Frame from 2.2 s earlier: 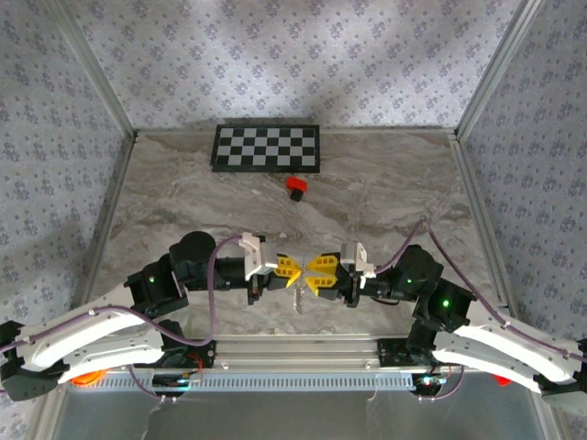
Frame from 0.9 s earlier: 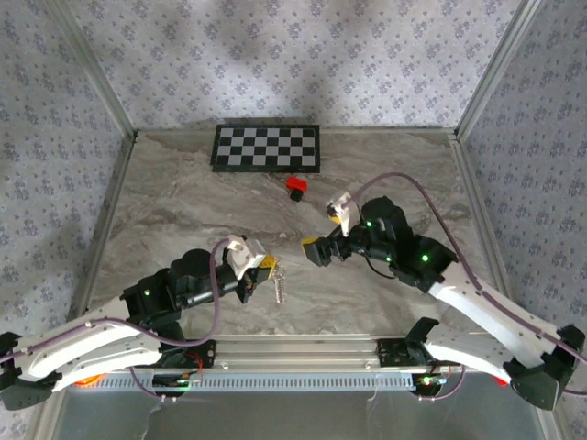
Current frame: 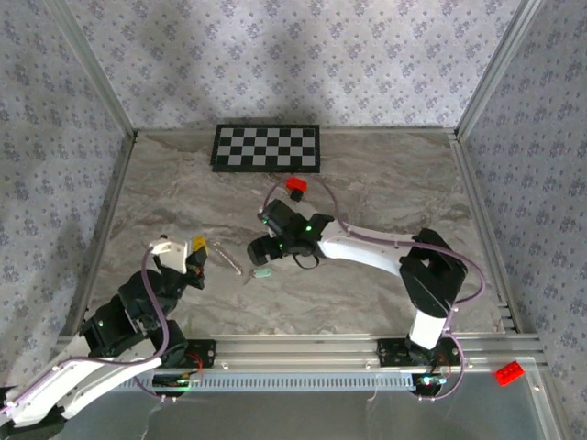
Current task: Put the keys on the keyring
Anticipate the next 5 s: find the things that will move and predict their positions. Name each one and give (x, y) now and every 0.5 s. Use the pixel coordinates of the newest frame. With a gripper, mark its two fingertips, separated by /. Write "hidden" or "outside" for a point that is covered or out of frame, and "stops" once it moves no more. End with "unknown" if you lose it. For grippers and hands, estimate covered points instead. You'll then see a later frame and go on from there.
metal keyring with chain: (225, 256) (203, 260) (195, 257) (200, 253) (212, 254) (209, 255) (208, 256) (215, 257) (221, 260) (230, 264) (238, 266)
key with green tag: (259, 274) (259, 274) (259, 274) (259, 274) (259, 274) (259, 274) (258, 275) (264, 277) (288, 280) (308, 288) (309, 288)
robot's left gripper: (202, 239)/(202, 239) (181, 237)/(182, 237) (183, 239)/(183, 239) (188, 240)/(188, 240) (190, 240)/(190, 240) (191, 240)/(191, 240) (191, 240)/(191, 240) (196, 241)/(196, 241) (208, 244)/(208, 244) (222, 246)/(222, 246) (229, 248)/(229, 248)
robot's right gripper: (256, 253)/(283, 242) (245, 270)/(265, 261) (252, 271)/(265, 265) (252, 268)/(262, 265) (255, 267)/(260, 265) (256, 267)/(261, 265) (257, 267)/(259, 266) (264, 269)/(264, 269) (288, 269)/(289, 269) (307, 276)/(307, 276) (306, 278)/(313, 276)

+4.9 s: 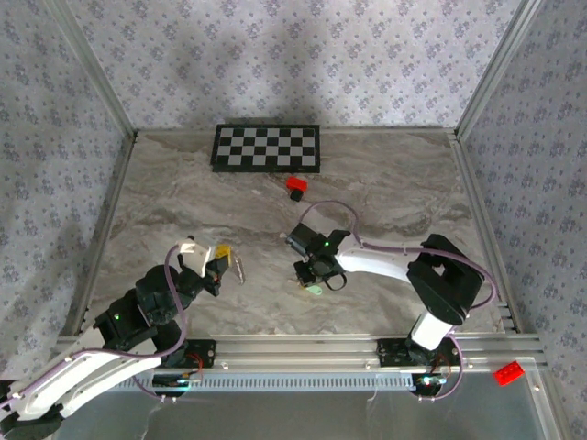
metal keyring with chain: (238, 266) (241, 266) (244, 265) (244, 265) (243, 264) (246, 267) (247, 264) (243, 265) (244, 268) (257, 274) (268, 284)
key with green tag: (309, 288) (309, 288) (309, 288) (309, 288) (310, 288) (310, 288) (310, 288) (310, 288) (313, 287) (308, 276) (301, 274)
robot's left gripper: (228, 248)/(228, 248) (231, 249)/(231, 249) (232, 249)/(232, 249) (232, 249)/(232, 249) (233, 249)/(233, 249) (234, 249)/(234, 249) (234, 249)/(234, 249) (234, 249)/(234, 249) (237, 250)/(237, 250) (249, 256)/(249, 256) (261, 265)/(261, 265)
robot's right gripper: (306, 279)/(311, 277) (305, 279)/(312, 277) (306, 282)/(311, 280) (305, 282)/(311, 280) (305, 279)/(311, 277) (305, 277)/(311, 276) (306, 278)/(310, 277) (307, 278)/(309, 278) (309, 276)/(310, 276) (306, 265)/(307, 265) (299, 264)/(299, 264)

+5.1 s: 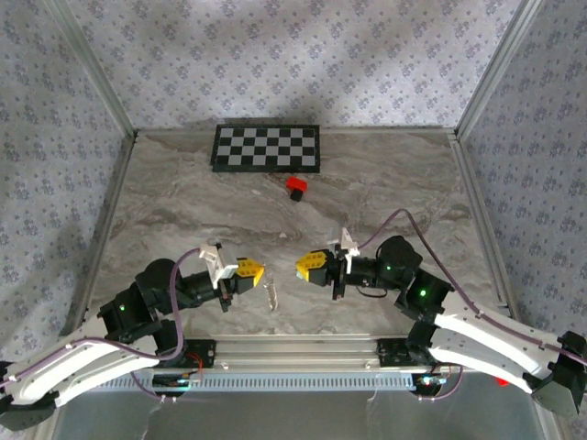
metal keyring with chain: (270, 286) (274, 286) (278, 287) stops
robot's left gripper: (263, 267)/(263, 267) (269, 271)/(269, 271) (275, 274)/(275, 274) (278, 272)/(278, 272) stops

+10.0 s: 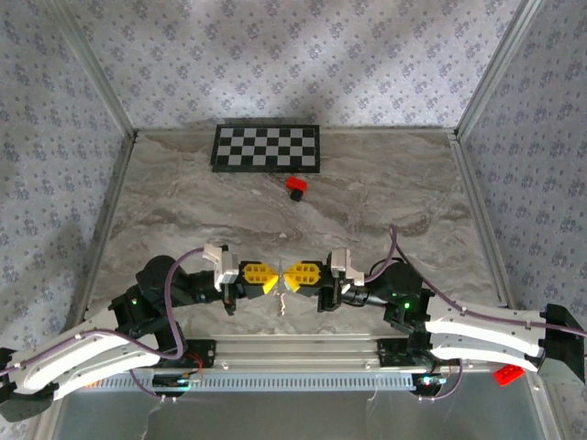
key with green tag: (286, 280) (286, 282) (287, 284) (287, 286) (287, 284) (288, 279) (289, 282) (291, 287) (293, 289) stops
robot's right gripper: (285, 275)/(285, 274) (285, 276)/(285, 276) (286, 280)/(286, 279) (286, 283)/(286, 282) (289, 282)/(289, 281) (292, 290)/(293, 274) (308, 279)/(312, 263) (301, 282)/(305, 270) (297, 279)/(300, 269) (294, 282)/(296, 272) (291, 284)/(293, 278)

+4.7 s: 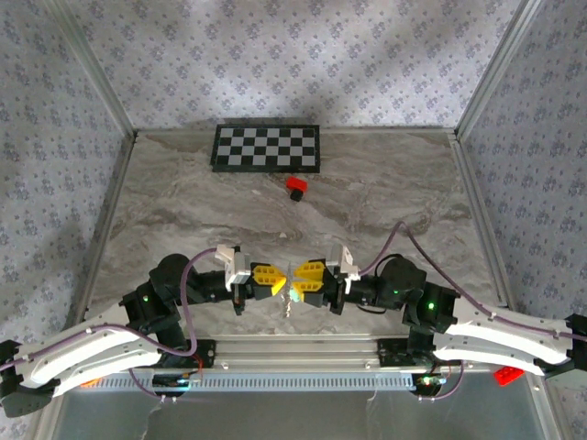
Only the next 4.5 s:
metal keyring with chain: (288, 290) (288, 290) (287, 291) (293, 291) (300, 291) (305, 293) (302, 292) (304, 294) (299, 292) (293, 284)
key with green tag: (293, 291) (293, 292) (293, 293) (300, 293) (308, 292) (313, 294) (310, 293) (310, 294) (307, 294) (302, 285)
robot's left gripper: (285, 276)/(285, 276) (285, 278)/(285, 278) (285, 279)/(285, 279) (283, 273)/(284, 280) (275, 264)/(278, 276) (289, 273)/(291, 283) (297, 274)/(298, 281) (299, 279)/(300, 281) (300, 281)/(300, 281) (292, 274)/(292, 274)
robot's right gripper: (292, 284)/(294, 274) (291, 284)/(292, 279) (291, 283)/(291, 283) (295, 286)/(295, 285) (305, 282)/(305, 281) (309, 283)/(309, 283) (307, 283)/(307, 283) (306, 282)/(306, 282) (306, 282)/(306, 282) (303, 293)/(307, 271)

